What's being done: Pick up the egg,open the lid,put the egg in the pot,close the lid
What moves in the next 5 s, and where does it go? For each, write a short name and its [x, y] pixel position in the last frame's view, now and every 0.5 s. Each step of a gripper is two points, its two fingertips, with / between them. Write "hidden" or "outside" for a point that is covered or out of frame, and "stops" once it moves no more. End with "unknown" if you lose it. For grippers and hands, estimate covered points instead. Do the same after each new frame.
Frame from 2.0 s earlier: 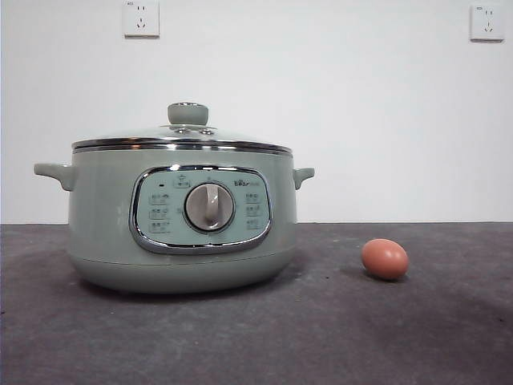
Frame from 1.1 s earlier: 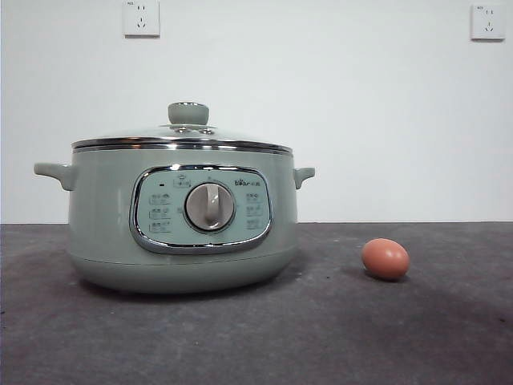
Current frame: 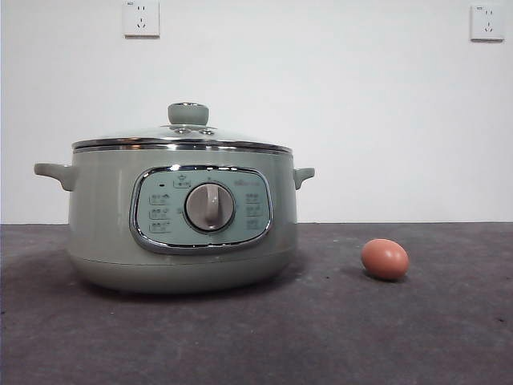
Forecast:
glass pot lid with green knob: [183, 133] [183, 133] [183, 133] [183, 133] [183, 133] [183, 133] [183, 133] [183, 132] [176, 106] [140, 0] hidden
left gripper: outside outside outside outside [78, 4]/[124, 0] [159, 104]/[208, 83] [162, 127]/[208, 117] [174, 121]/[208, 116] [172, 116]/[208, 111] outside outside
right gripper: outside outside outside outside outside outside outside outside outside [420, 68]/[490, 99] [356, 205]/[422, 218]

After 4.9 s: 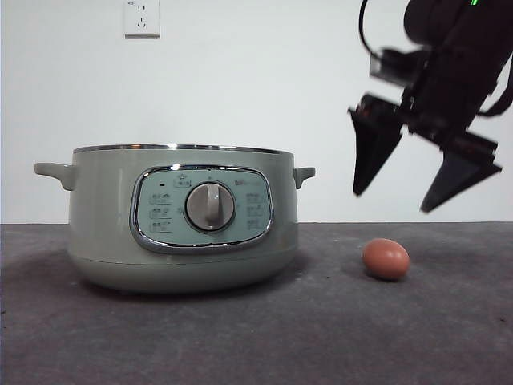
glass pot lid with green knob: hidden hidden hidden hidden hidden hidden hidden hidden [108, 14] [150, 67] [180, 116]
brown egg: [385, 259] [385, 259] [389, 258] [334, 144] [233, 80] hidden hidden hidden hidden hidden hidden
left gripper: outside outside outside outside outside outside outside outside outside [169, 83]/[204, 75] [173, 101]/[208, 95]
right gripper: [356, 195]/[423, 211] [355, 242]/[416, 248] [364, 259]/[409, 258] [315, 142]/[350, 145] [216, 77]/[249, 83] [163, 171]/[198, 175] [157, 192]/[201, 195] [215, 65]/[265, 70] outside outside outside

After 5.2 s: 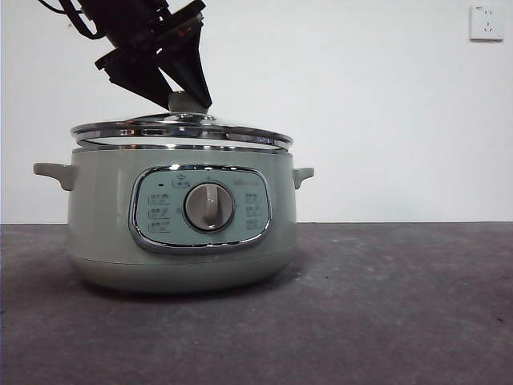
left gripper: [176, 112]/[210, 107] [176, 123]/[210, 118] [174, 119]/[208, 112] [172, 103]/[204, 91] outside outside outside outside outside outside outside

